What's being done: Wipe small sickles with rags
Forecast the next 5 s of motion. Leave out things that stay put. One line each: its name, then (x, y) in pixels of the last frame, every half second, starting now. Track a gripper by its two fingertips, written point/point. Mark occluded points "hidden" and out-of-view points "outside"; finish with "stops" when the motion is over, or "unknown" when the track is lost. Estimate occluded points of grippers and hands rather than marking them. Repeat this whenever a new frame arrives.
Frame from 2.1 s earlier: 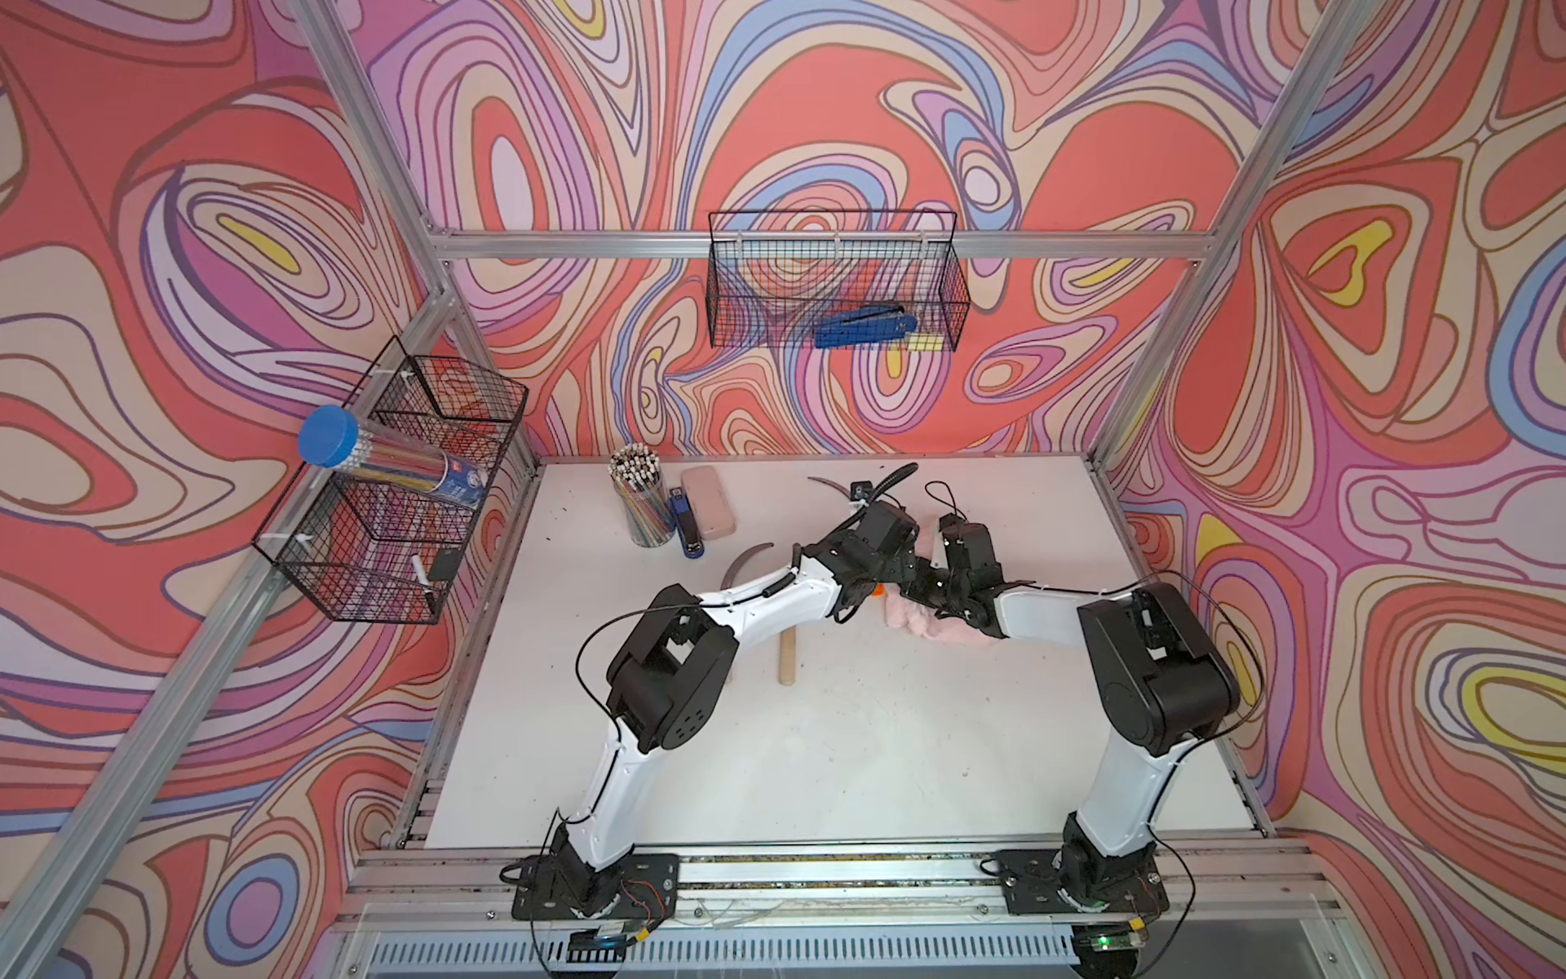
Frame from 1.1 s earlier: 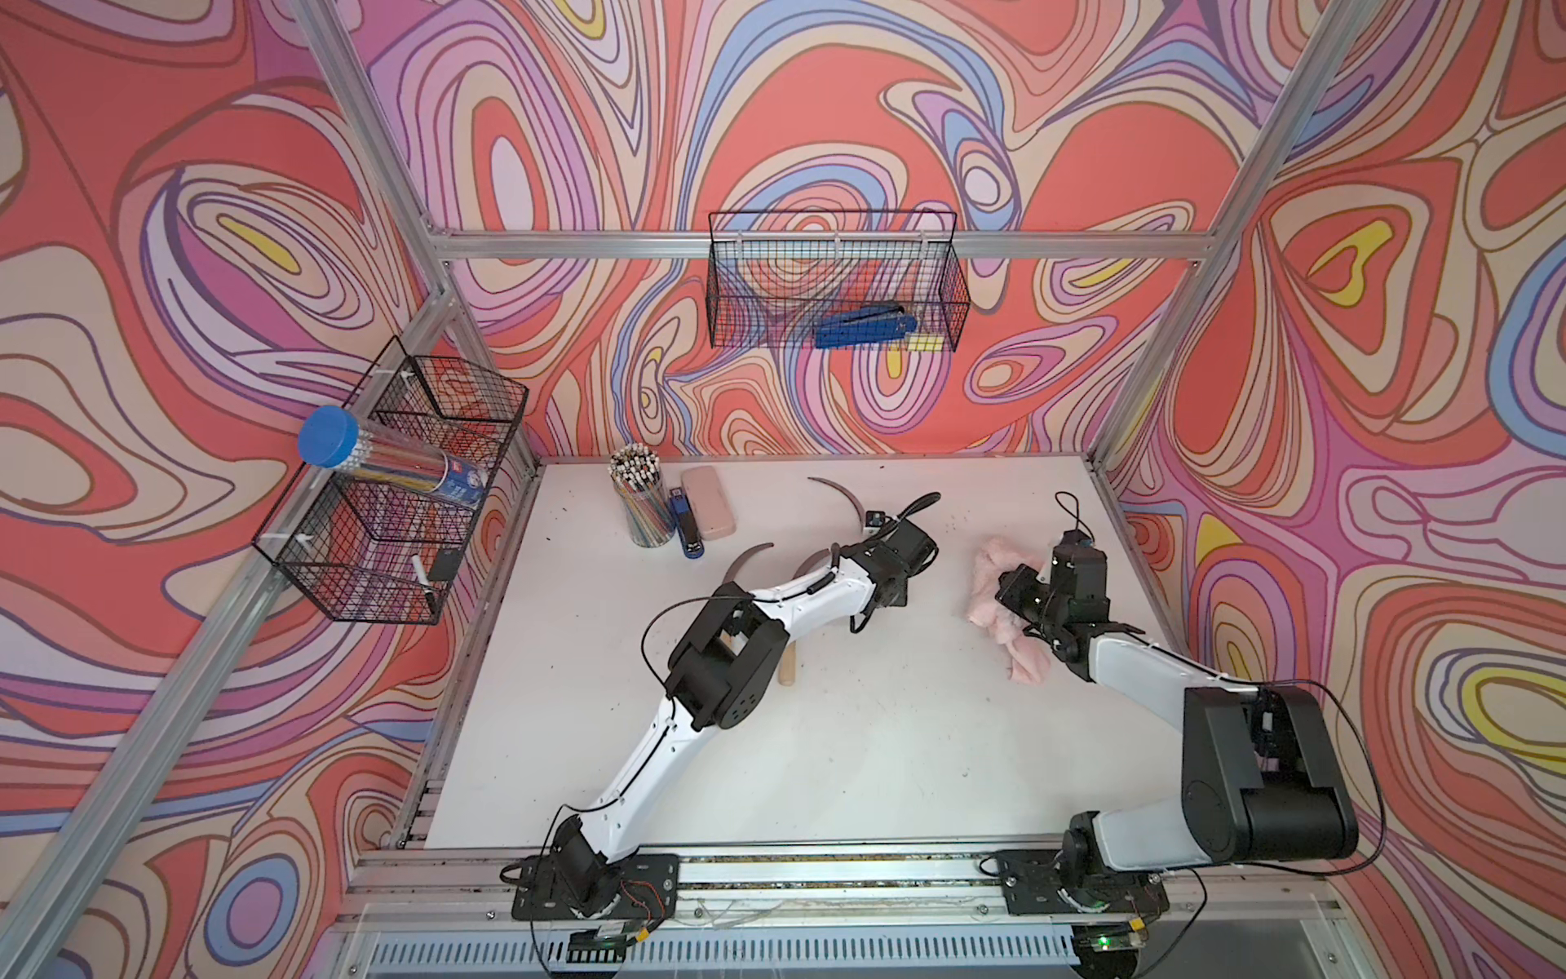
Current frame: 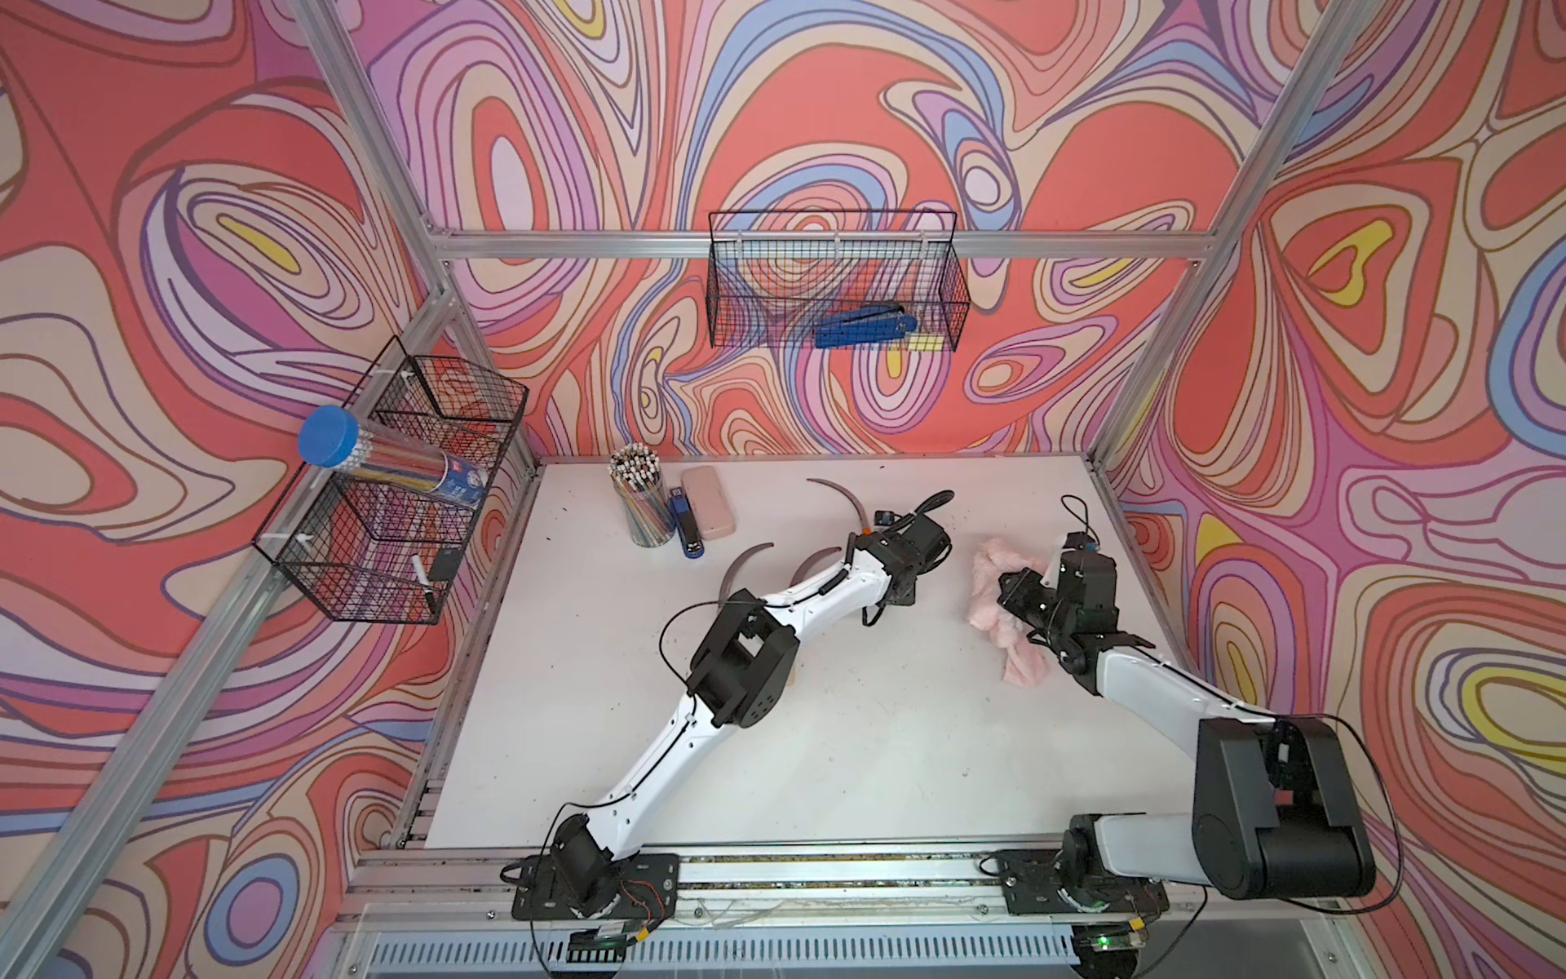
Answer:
orange-handled sickle: (859, 521) (854, 524) (850, 527) (851, 529) (873, 529) (889, 534) (883, 558) (878, 571) stops
pink rag: (1011, 607) (1010, 608) (1009, 609) (997, 609) (942, 608) (899, 607) (903, 605) (921, 597) (941, 603) stops
robot's left gripper: (862, 585)/(892, 587) (859, 583)/(879, 584) (860, 583)/(876, 583) (840, 591)/(856, 595) (841, 598)/(856, 606) (844, 601)/(858, 611) (840, 602)/(853, 612) (839, 608)/(840, 609) (811, 632)/(840, 653) stops
robot's right gripper: (1003, 578)/(1007, 581) (1003, 580)/(1007, 583) (1003, 583)/(1007, 586) (1003, 573)/(1007, 576) (917, 562)/(922, 562) (863, 570)/(868, 570) (862, 575)/(866, 574) (909, 572)/(915, 572) (939, 573)/(944, 574) stops

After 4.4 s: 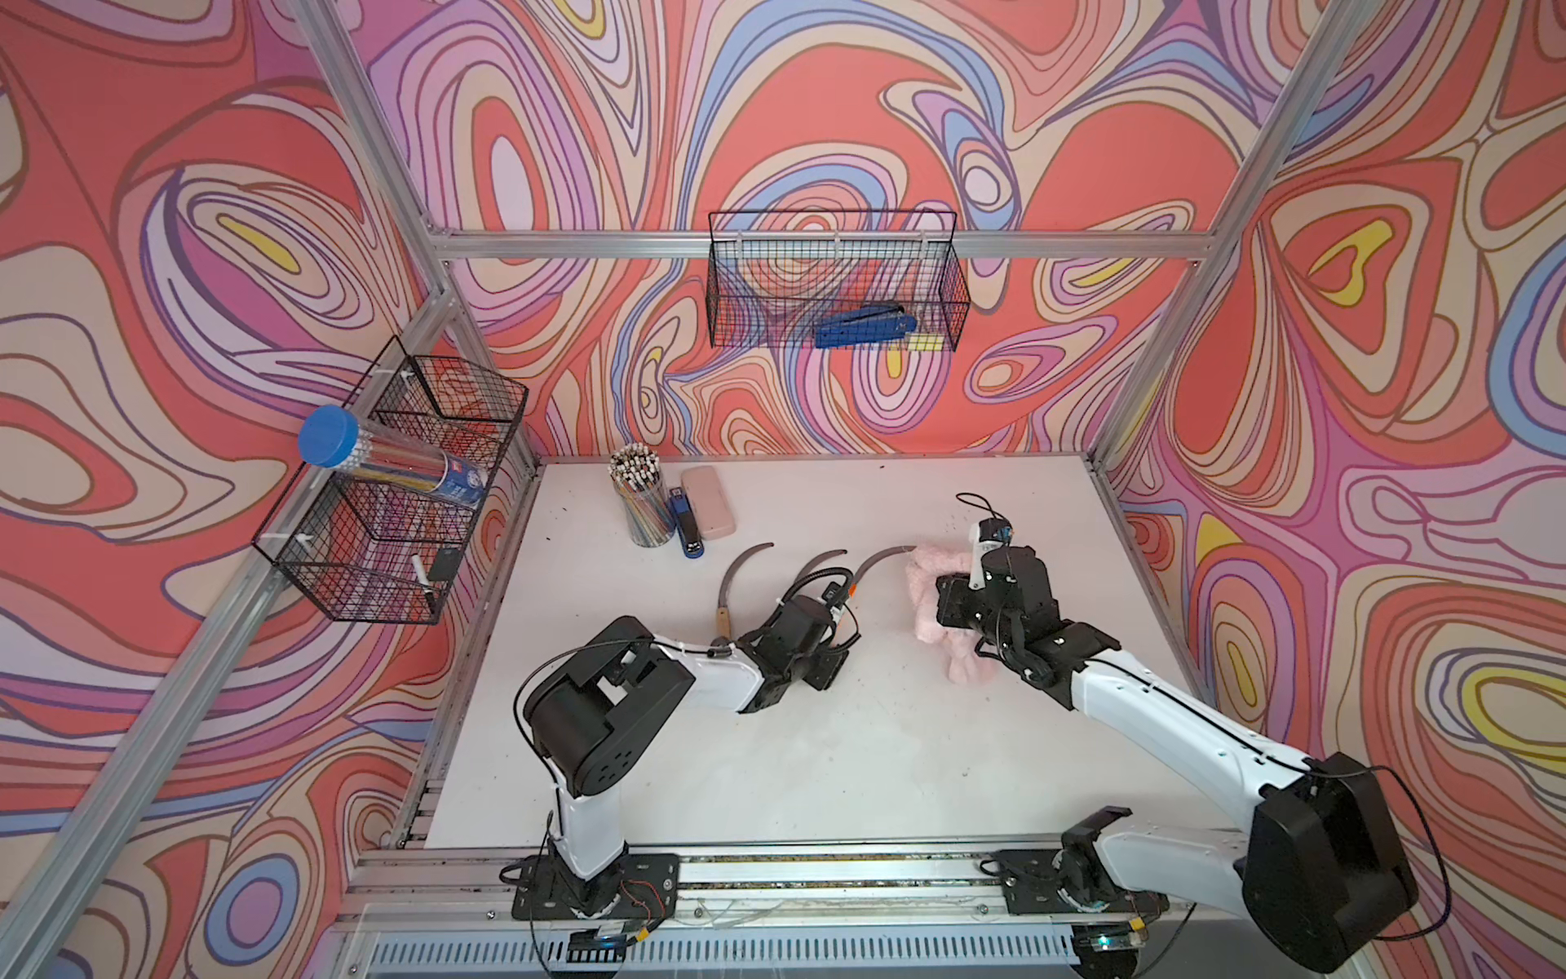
pink rag: (947, 609) (945, 609) (942, 609) (941, 611) (938, 612) (903, 610) (878, 626) (887, 611) (918, 580) (891, 530) (824, 554)
robot's left gripper: (811, 631)/(841, 652) (811, 633)/(834, 648) (805, 638)/(829, 654) (811, 636)/(831, 649) (815, 633)/(832, 644) (817, 627)/(829, 635) (808, 630)/(822, 637) (807, 626)/(821, 633) (796, 631)/(810, 637) stops
robot's right gripper: (940, 581)/(945, 582) (935, 581)/(941, 582) (932, 582)/(938, 583) (930, 583)/(936, 583) (929, 586)/(935, 587) (903, 584)/(908, 584) (834, 596)/(840, 595) (860, 581)/(865, 581) (905, 562)/(910, 562) (916, 474)/(921, 475) (793, 550)/(798, 550)

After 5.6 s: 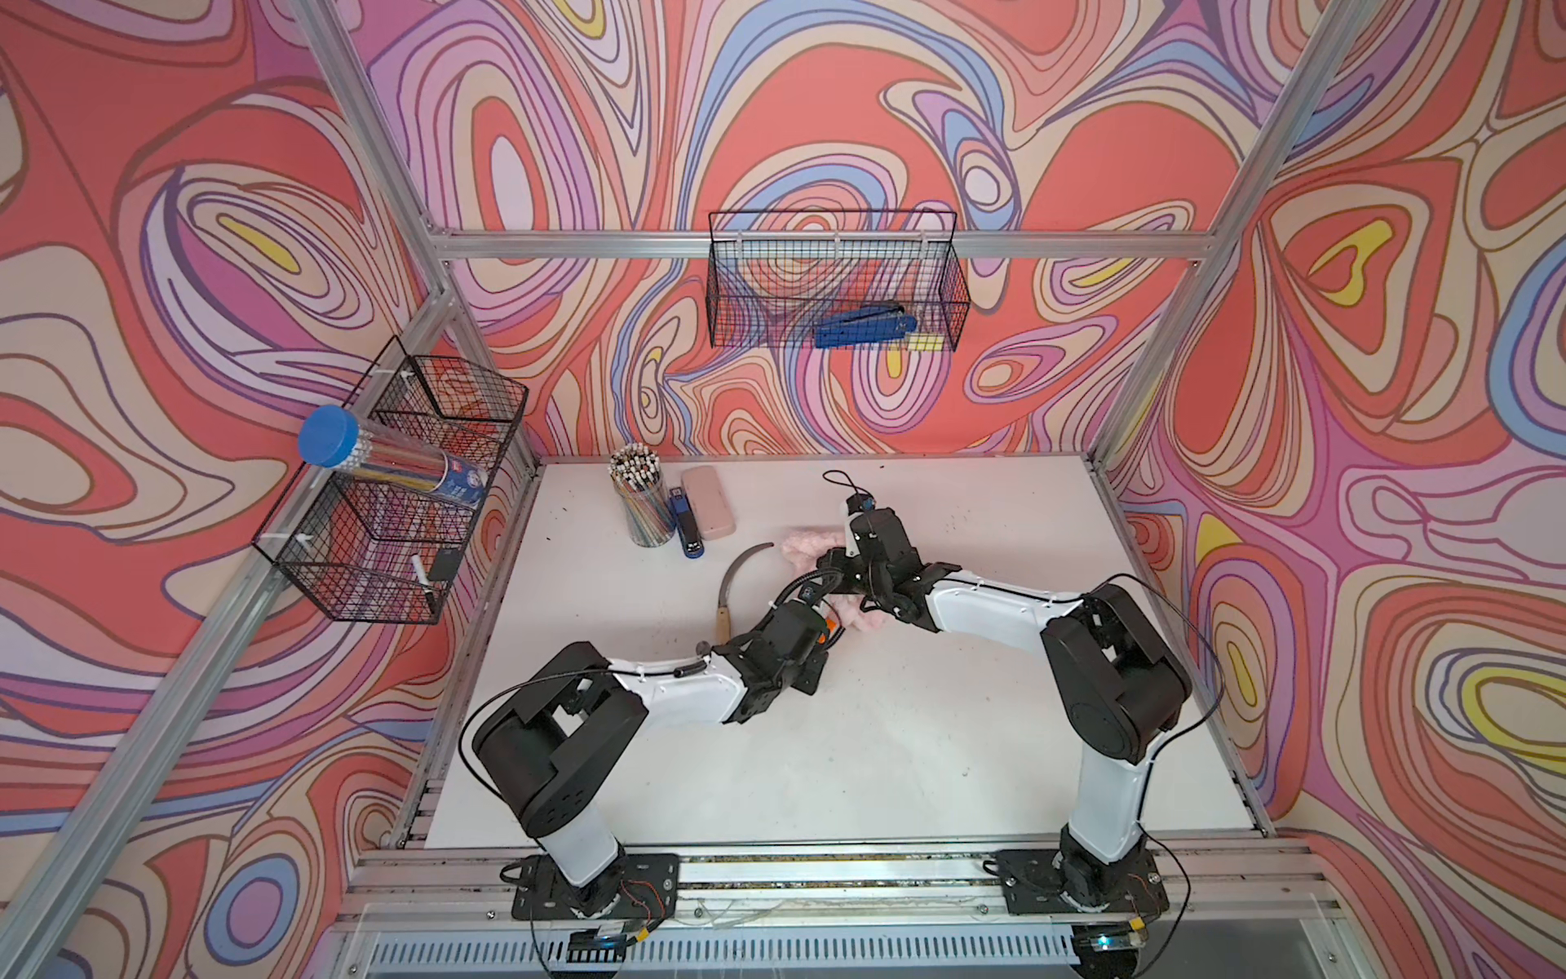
pink rag: (827, 570) (844, 611) (854, 609) (857, 602) (851, 620) (848, 621) (846, 624) (851, 619) (884, 580) (850, 548) (862, 507)
robot's right gripper: (819, 563)/(824, 563) (837, 577)/(842, 577) (820, 605)/(825, 604) (866, 586)/(871, 586) (814, 609)/(820, 608) (853, 589)/(858, 589) (826, 601)/(831, 601) (818, 609)/(823, 608) (885, 564)/(890, 564) (843, 502)/(848, 502) (830, 510)/(835, 510)

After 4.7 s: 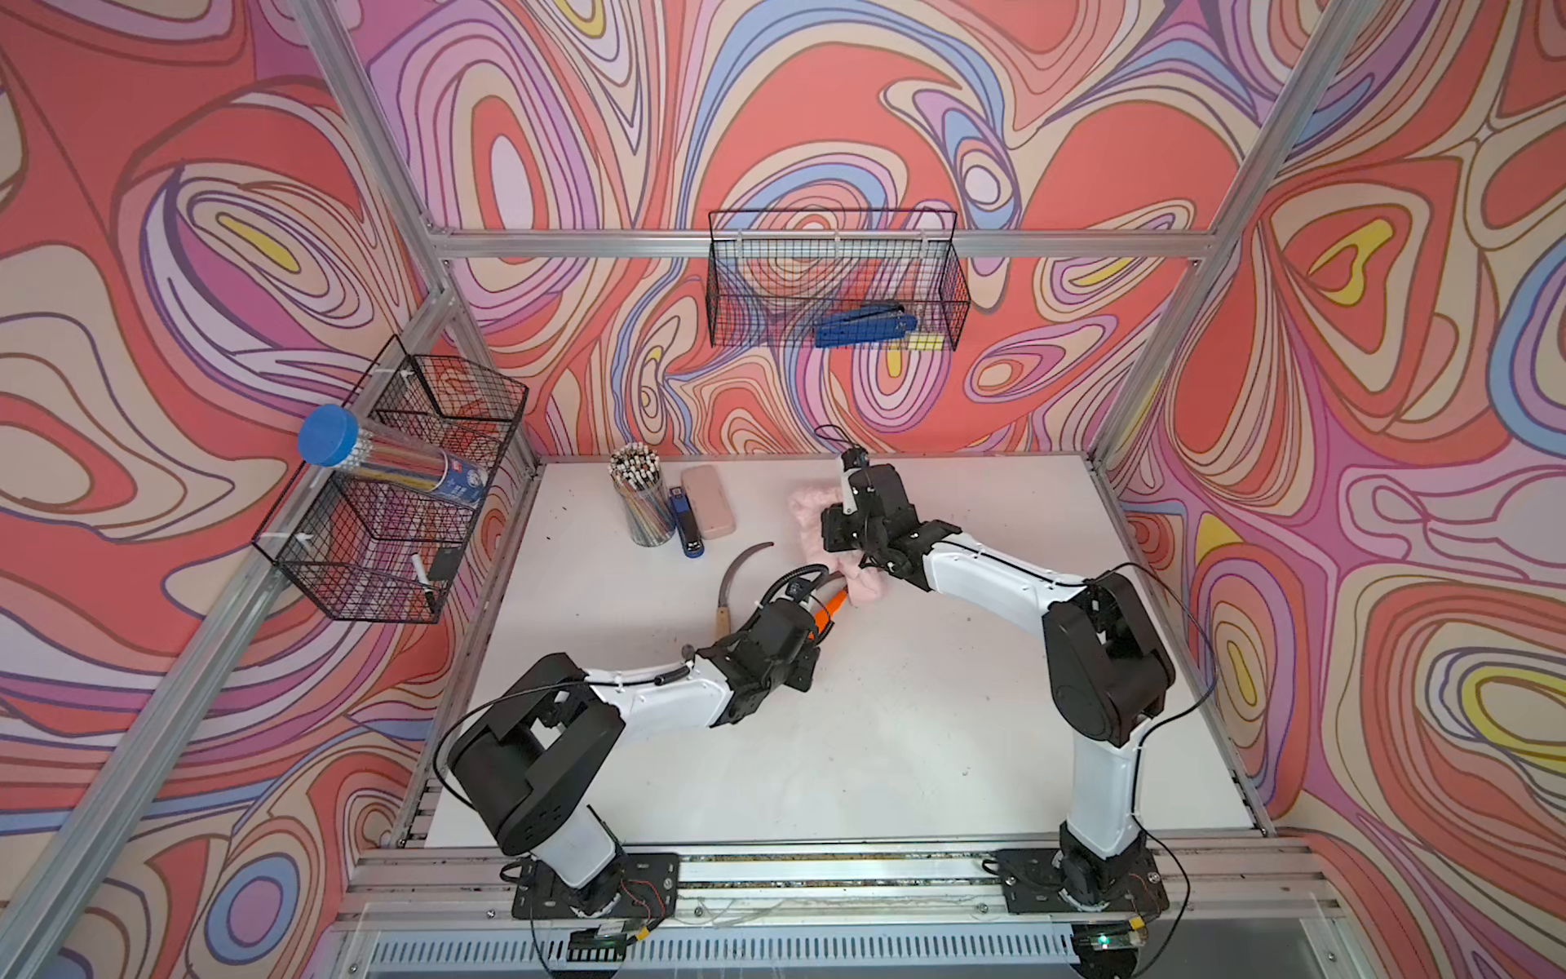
pink rag: (832, 536) (883, 487) (861, 528) (851, 570) (889, 568) (913, 567) (888, 572) (875, 574) (882, 571) (889, 568) (877, 572)
robot's right gripper: (825, 516)/(830, 515) (879, 477)/(884, 478) (854, 525)/(859, 525) (860, 570)/(865, 570) (896, 571)/(901, 572) (947, 568)/(952, 570) (880, 571)/(885, 571) (865, 555)/(870, 555) (936, 553)/(941, 555) (905, 553)/(910, 554) (859, 568)/(864, 568)

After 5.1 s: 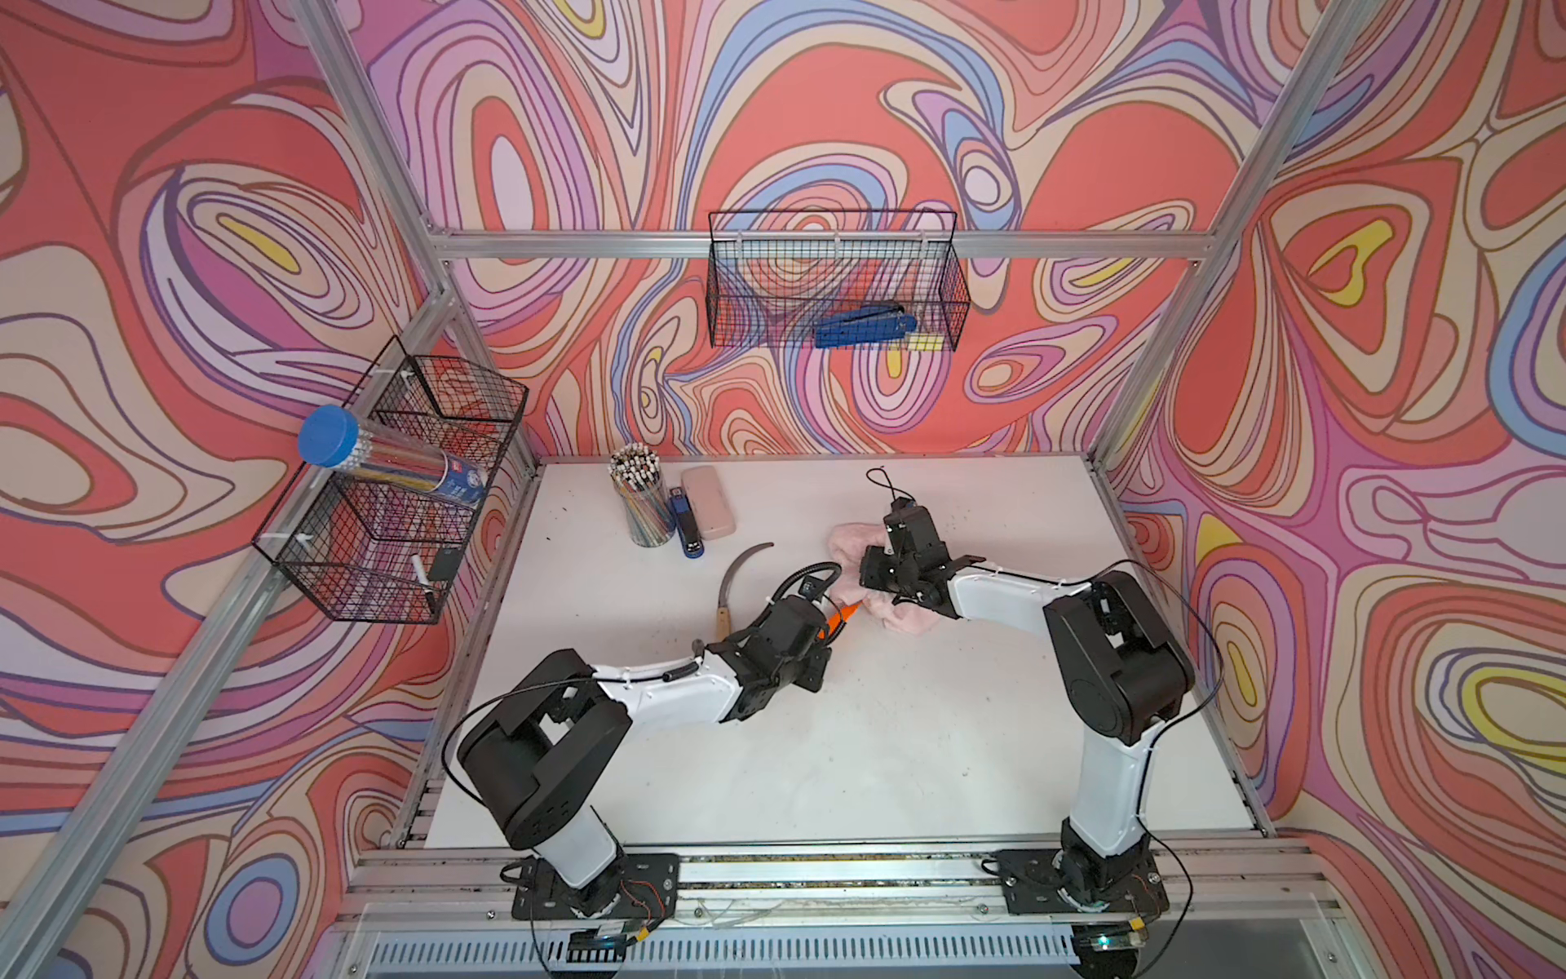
orange-handled sickle: (866, 600) (865, 600) (864, 600) (864, 599) (864, 596) (856, 583) (841, 555) (830, 536) stops
pink rag: (874, 573) (920, 567) (897, 575) (890, 577) (932, 569) (968, 574) (988, 592) (896, 644) (826, 659) (813, 642) (839, 602)
robot's left gripper: (808, 642)/(822, 648) (805, 642)/(819, 648) (804, 642)/(818, 647) (803, 643)/(817, 648) (803, 642)/(817, 648) (799, 629)/(814, 634) (789, 621)/(802, 620) (787, 609)/(797, 605) (778, 614)/(785, 610) stops
robot's right gripper: (865, 565)/(870, 566) (942, 550)/(947, 553) (868, 565)/(872, 566) (864, 568)/(869, 569) (944, 569)/(949, 571) (992, 538)/(997, 540) (1018, 565)/(1023, 568) (899, 627)/(904, 626) (814, 660)/(818, 657) (785, 635)/(790, 633) (832, 574)/(837, 573)

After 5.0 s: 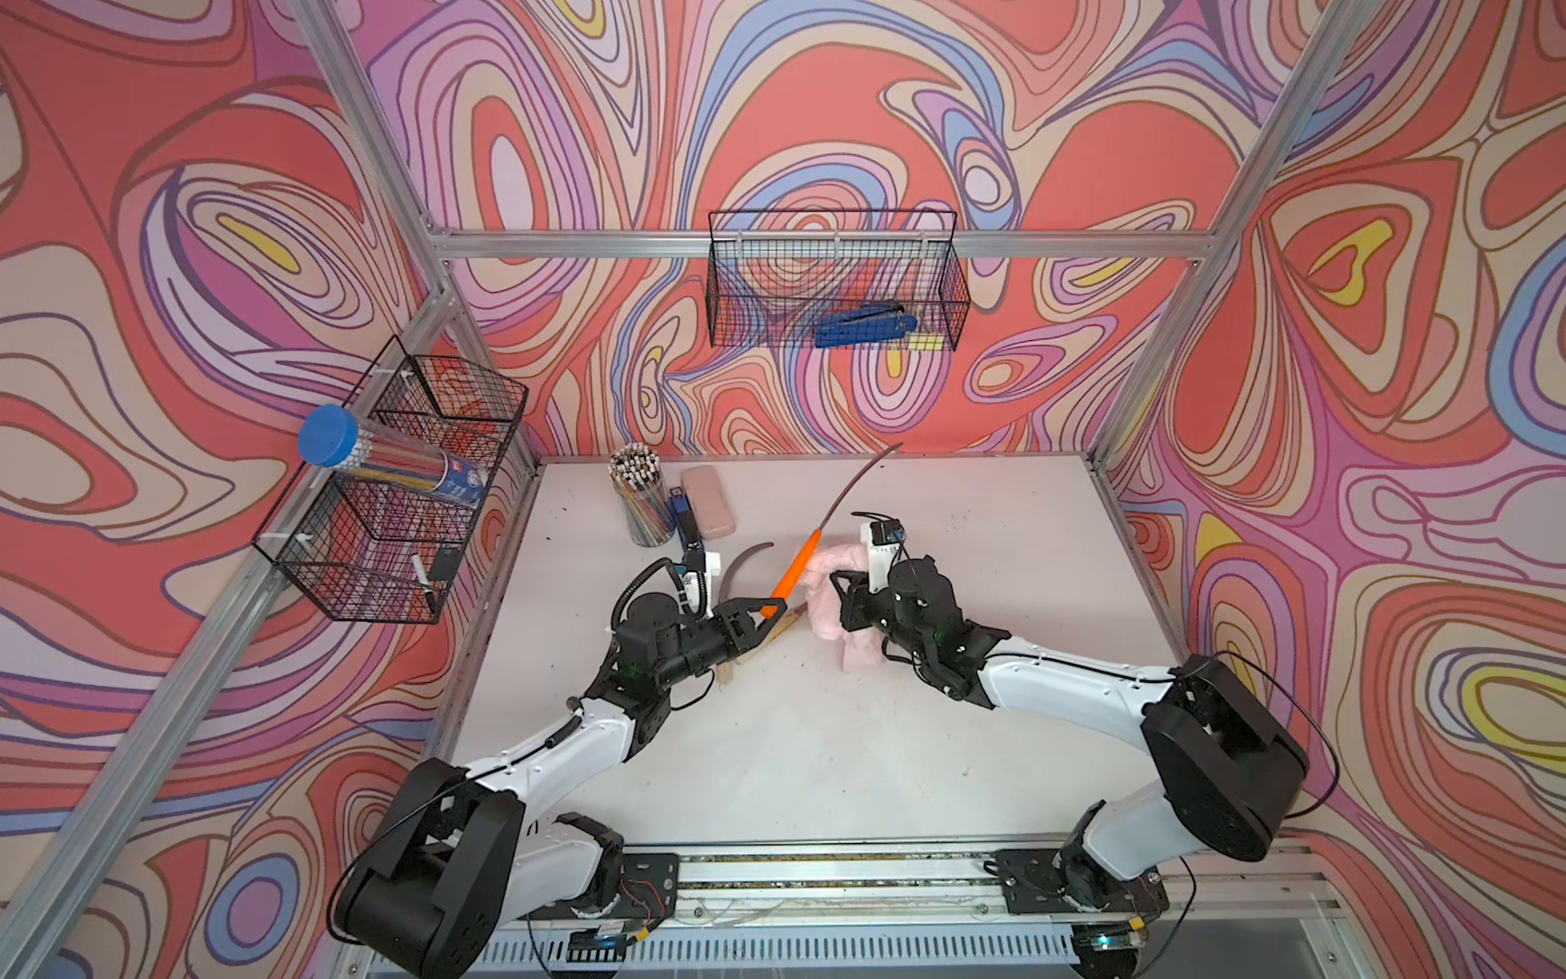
orange-handled sickle: (820, 531) (816, 530) (809, 528) (808, 526) (811, 529) (810, 533) (796, 528) (787, 525) (795, 528) stops
pink rag: (839, 602) (811, 613) (782, 648) (797, 605) (803, 592) (775, 663) (760, 673) (756, 671) (793, 622) (830, 573) (843, 550)
robot's right gripper: (832, 574)/(837, 573) (790, 589)/(796, 587) (772, 632)/(777, 629) (804, 576)/(810, 574) (809, 551)/(814, 549) (773, 637)/(778, 633) (752, 666)/(756, 662) (751, 635)/(756, 632) (807, 589)/(812, 588) (832, 534)/(837, 533) (823, 540)/(828, 540)

